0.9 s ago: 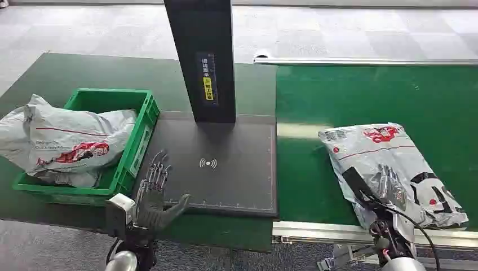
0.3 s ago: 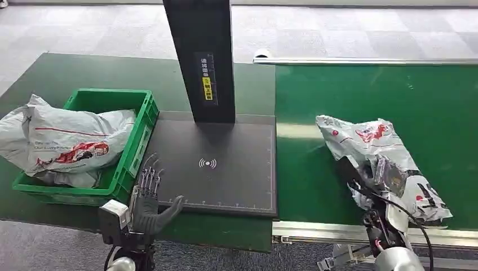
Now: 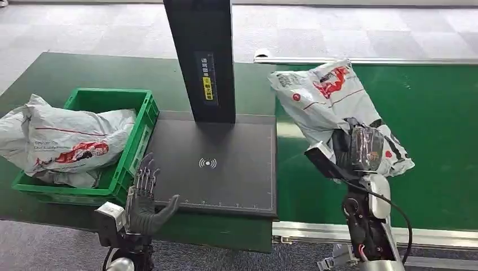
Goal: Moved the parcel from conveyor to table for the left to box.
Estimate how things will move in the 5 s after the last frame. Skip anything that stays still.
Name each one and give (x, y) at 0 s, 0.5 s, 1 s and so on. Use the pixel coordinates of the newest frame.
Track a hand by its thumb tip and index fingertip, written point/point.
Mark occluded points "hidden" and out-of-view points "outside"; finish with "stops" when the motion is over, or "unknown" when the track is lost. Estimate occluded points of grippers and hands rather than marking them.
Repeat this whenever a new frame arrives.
white plastic parcel with red print: (341, 120) (227, 129) (235, 159) (238, 172) (238, 172) (241, 168) (236, 163) (187, 150) (115, 131) (57, 117) (59, 121)
left robot hand: (177, 196)/(158, 170) (164, 182)/(142, 155) (160, 179)/(137, 153) (168, 185)/(141, 155) (223, 202)/(207, 153) (231, 191)/(230, 158) (216, 168)/(212, 152) (171, 148)/(159, 137) (116, 135)/(103, 122) (73, 126)/(56, 107) (78, 125)/(50, 96)
right robot hand: (338, 133)/(350, 120) (235, 155)/(235, 136) (228, 166)/(223, 132) (239, 156)/(239, 119) (278, 155)/(296, 118) (275, 159)/(304, 122) (280, 159)/(314, 126) (290, 159)/(326, 129) (300, 160)/(338, 132) (307, 161)/(347, 134) (306, 160)/(345, 134)

